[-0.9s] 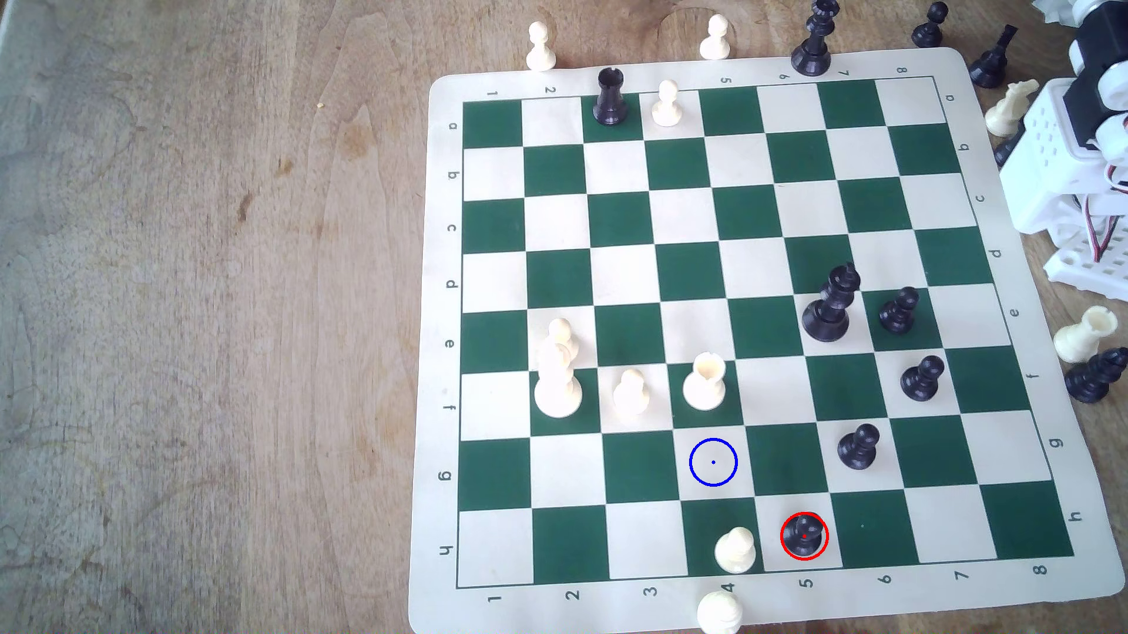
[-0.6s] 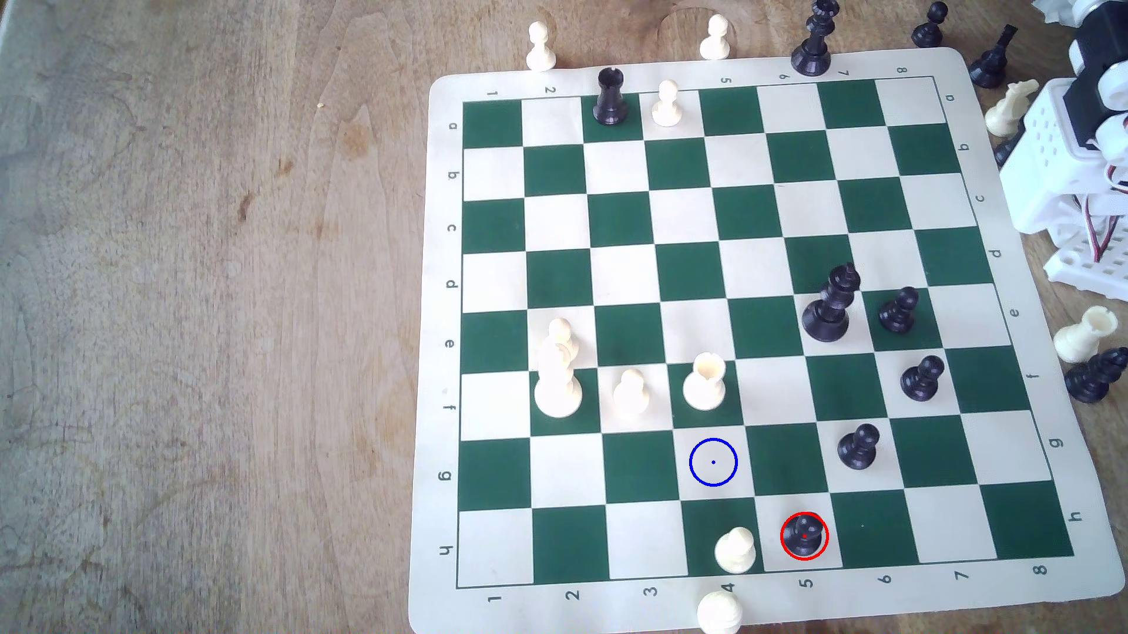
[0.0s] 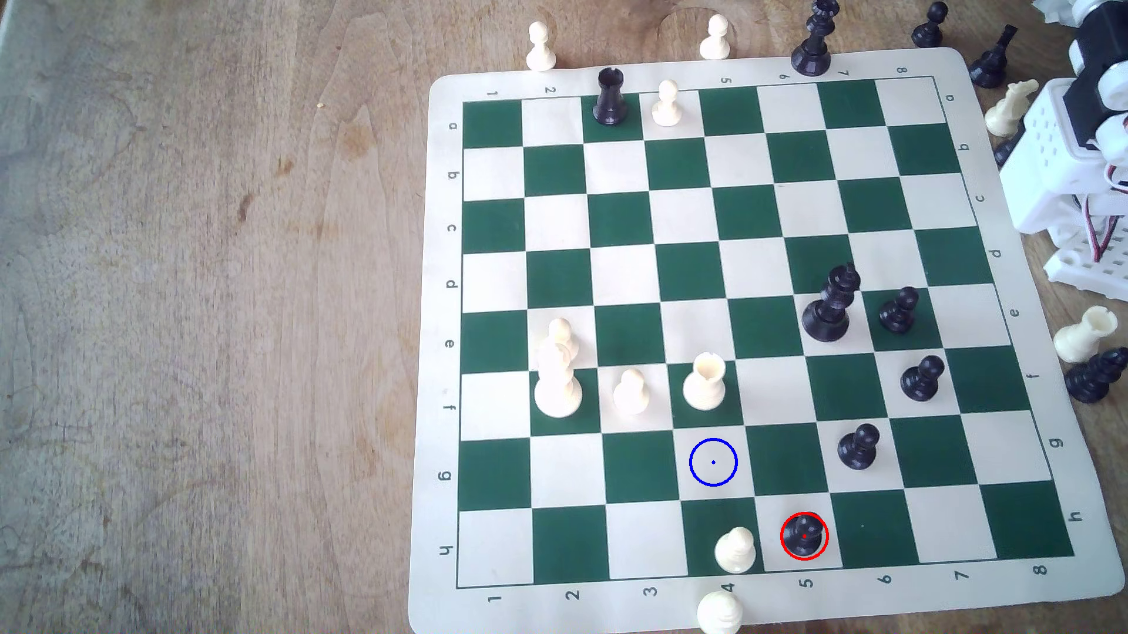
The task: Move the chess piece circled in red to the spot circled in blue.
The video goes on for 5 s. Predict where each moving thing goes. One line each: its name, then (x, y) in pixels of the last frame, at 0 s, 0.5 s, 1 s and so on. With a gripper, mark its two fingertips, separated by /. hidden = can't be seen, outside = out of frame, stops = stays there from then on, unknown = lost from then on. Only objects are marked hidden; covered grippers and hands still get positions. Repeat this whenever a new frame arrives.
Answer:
black pawn: (804, 534) (804, 534) (804, 534) (804, 534) (804, 534) (804, 534) (804, 534) (804, 534) (796, 522) (768, 487) (729, 442)
gripper: outside outside (940, 293)/(940, 293) (866, 427)/(841, 406) (855, 499)/(819, 470) (822, 520)/(791, 492) (806, 524)/(777, 496) (807, 533)/(781, 507) (799, 524)/(791, 515) (836, 537)/(826, 527) (734, 443)/(727, 433)

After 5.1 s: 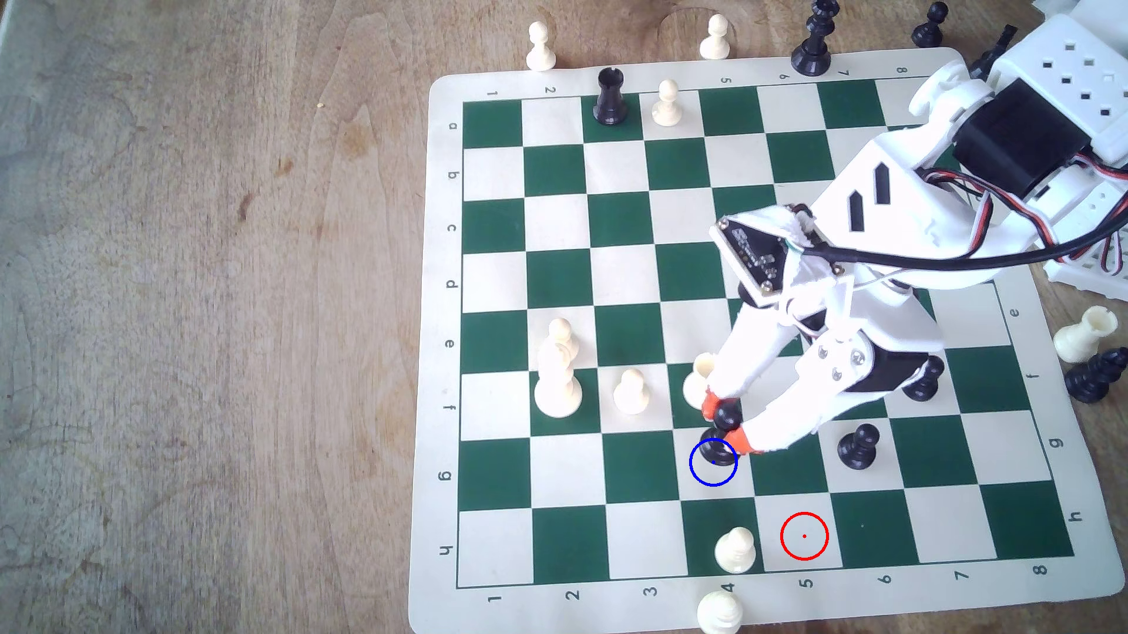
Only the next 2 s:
black pawn: (721, 433) (713, 447) (710, 456) stops
gripper: (732, 442)/(724, 431) (721, 457)/(714, 447) (723, 465)/(716, 456) (720, 464)/(713, 454) (718, 461)/(696, 430)

